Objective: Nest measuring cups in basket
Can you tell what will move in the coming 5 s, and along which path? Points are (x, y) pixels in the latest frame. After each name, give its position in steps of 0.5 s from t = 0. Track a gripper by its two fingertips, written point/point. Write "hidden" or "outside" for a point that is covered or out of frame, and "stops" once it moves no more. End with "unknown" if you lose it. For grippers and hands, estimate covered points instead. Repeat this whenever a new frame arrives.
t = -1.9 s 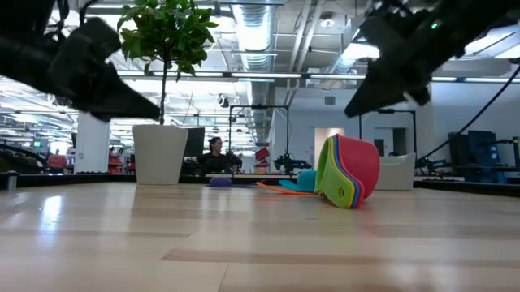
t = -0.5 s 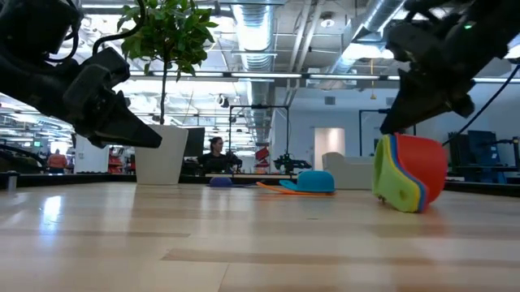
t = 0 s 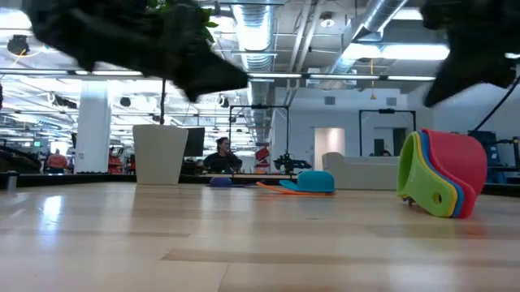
stack of red, blue, yellow and green measuring cups: (443, 173) (443, 173) (403, 172) (380, 171) (366, 172) (356, 172) stops
robot's left gripper: (248, 84)/(249, 81) (367, 127)/(367, 127) (388, 159)/(388, 159) (372, 131)/(372, 131) (353, 151)/(353, 151) (339, 138)/(339, 138) (247, 133)/(247, 133) (212, 148)/(215, 148) (207, 170)/(210, 171) (211, 168)/(214, 169) (213, 167)/(216, 168)
robot's right gripper: (427, 104)/(427, 104) (502, 148)/(502, 148) (447, 178)/(447, 178) (365, 185)/(365, 185) (381, 197)/(382, 197) (409, 159)/(410, 159) (311, 123)/(313, 125) (269, 150)/(275, 153) (277, 174)/(291, 178) (275, 186)/(293, 190) (281, 188)/(286, 189)

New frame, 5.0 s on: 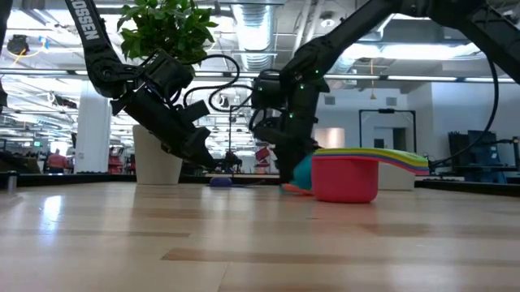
teal measuring cup: (310, 172) (294, 116) (282, 77) (283, 74) (288, 80) (274, 80) (269, 63) (271, 52) (294, 62) (337, 81) (354, 97)
robot's left gripper: (213, 167)/(216, 168) (224, 162)/(226, 161) (258, 82)/(255, 78) (264, 68)/(260, 63) (277, 69)/(277, 69) (263, 77)/(263, 77) (263, 50)/(263, 50) (262, 29)/(262, 29) (265, 59)/(265, 68) (269, 78)/(269, 89) (267, 96)/(267, 106)
robot's right gripper: (281, 188)/(286, 189) (266, 126)/(267, 126) (237, 38)/(237, 38) (245, 24)/(245, 24) (246, 20)/(247, 21) (271, 5)/(282, 26) (268, 42)/(283, 64) (262, 20)/(269, 35) (292, 63)/(292, 63) (369, 75)/(369, 75) (395, 98)/(395, 98)

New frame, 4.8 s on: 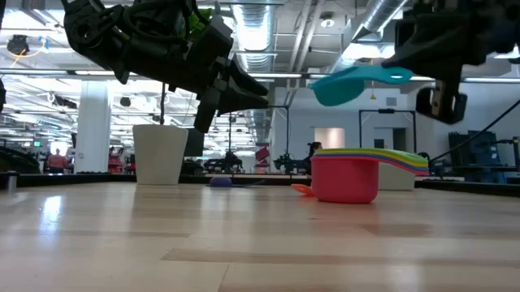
teal measuring cup: (351, 84) (359, 116) (366, 142) stops
orange measuring cup: (317, 189) (317, 189) (317, 189) (317, 189) (317, 189) (318, 189) (319, 189) (318, 178) (305, 119) (290, 36) (295, 2)
robot's left gripper: (268, 93)/(268, 103) (267, 98)/(267, 108) (261, 114)/(261, 122) (257, 126)/(257, 130) (272, 108)/(267, 114) (302, 172)/(296, 181) (307, 190)/(303, 200) (298, 197)/(297, 197) (281, 90)/(281, 90) (259, 20)/(259, 20) outside
robot's right gripper: (382, 64)/(382, 64) (394, 117)/(394, 118) (388, 117)/(393, 137) (373, 90)/(381, 116) (351, 110)/(360, 123) (345, 78)/(351, 93) (348, 71)/(353, 87) (347, 66)/(352, 81) (354, 49)/(361, 64) (296, 11)/(299, 38) outside/(284, 9)

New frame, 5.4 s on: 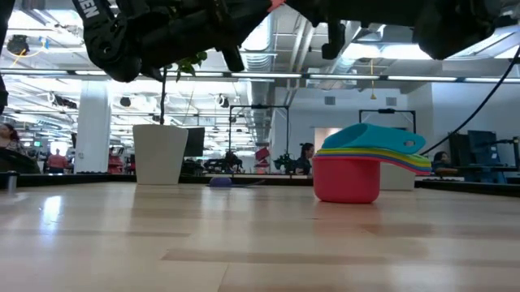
teal measuring cup: (366, 142) (366, 142) (366, 142) (366, 142) (357, 157) (357, 157) (356, 157) (354, 157) (353, 157) stops
orange measuring cup: (288, 0) (311, 38) (334, 76) (357, 114) (366, 125) (348, 141) (337, 150) (337, 150) (336, 150) (335, 150) (332, 150)
robot's left gripper: (273, 7)/(273, 7) (264, 30)/(262, 24) (264, 43)/(262, 38) (264, 49)/(262, 45) (264, 50)/(262, 45) (265, 57)/(263, 53) (263, 77)/(261, 73) (268, 123)/(267, 121) (315, 147)/(315, 143) (319, 137)/(319, 134) (296, 161)/(296, 159)
robot's right gripper: outside (317, 54)/(317, 56) (369, 94)/(369, 95) (366, 106)/(367, 108) (376, 112)/(381, 121) (382, 112)/(389, 124) (383, 101)/(388, 112) (437, 159)/(441, 161) (413, 176)/(415, 177) (393, 165)/(394, 166) (395, 169)/(395, 169)

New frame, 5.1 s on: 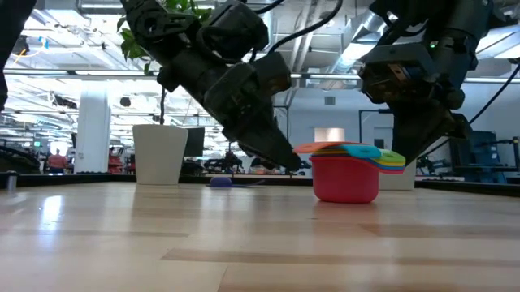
stack of red, blue, yellow and green measuring cups: (351, 173) (345, 173) (336, 173) stops
teal measuring cup: (349, 157) (343, 157) (333, 157) stops
orange measuring cup: (331, 150) (339, 150) (332, 150) (342, 151) (348, 151) stops
purple measuring cup: (226, 182) (226, 182) (226, 182) (226, 182) (226, 182) (226, 182) (226, 182) (223, 180) (216, 165) (189, 167) (171, 183)
robot's left gripper: (299, 168)/(299, 166) (327, 137)/(328, 133) (322, 110)/(323, 106) (254, 126)/(254, 125) (252, 129)/(255, 126) (255, 150)/(259, 152) (257, 178)/(266, 183) (254, 183)/(259, 188) (264, 168)/(264, 168) (195, 182)/(194, 182) (213, 182)/(204, 183)
robot's right gripper: (394, 168)/(395, 169) (374, 160)/(375, 161) (368, 157)/(369, 158) (349, 144)/(353, 146) (354, 108)/(357, 110) (355, 109)/(358, 112) (361, 107)/(364, 110) (362, 107)/(365, 110) (357, 98)/(360, 102) (352, 73)/(355, 78) (333, 87)/(336, 93)

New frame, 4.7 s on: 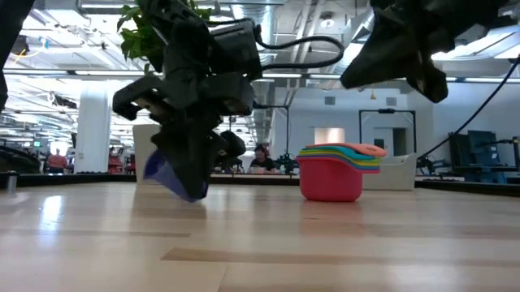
orange measuring cup: (348, 151) (348, 151) (348, 151) (348, 151) (348, 151) (348, 151) (344, 151) (340, 150) (335, 150) (330, 150) (324, 150)
purple measuring cup: (173, 174) (169, 189) (206, 157) (243, 126) (284, 106) (344, 131) (346, 138) (349, 145) (338, 147) (324, 147) (310, 147)
robot's left gripper: (201, 197)/(197, 196) (204, 161)/(193, 163) (170, 184)/(161, 186) (178, 179)/(177, 179) (275, 94)/(275, 94) (334, 116)/(334, 116) (337, 133)/(336, 133) (320, 100)/(312, 95) (271, 117)/(263, 113) (300, 132)/(298, 132) (283, 149)/(283, 149)
robot's right gripper: (343, 79)/(345, 85) (332, 83)/(335, 90) (338, 76)/(341, 83) (340, 74)/(342, 81) outside/(396, 6) (399, 13)/(400, 18) (404, 17)/(404, 22) (395, 34)/(396, 39) (379, 99)/(389, 113) (343, 138)/(362, 167) (350, 135)/(367, 168)

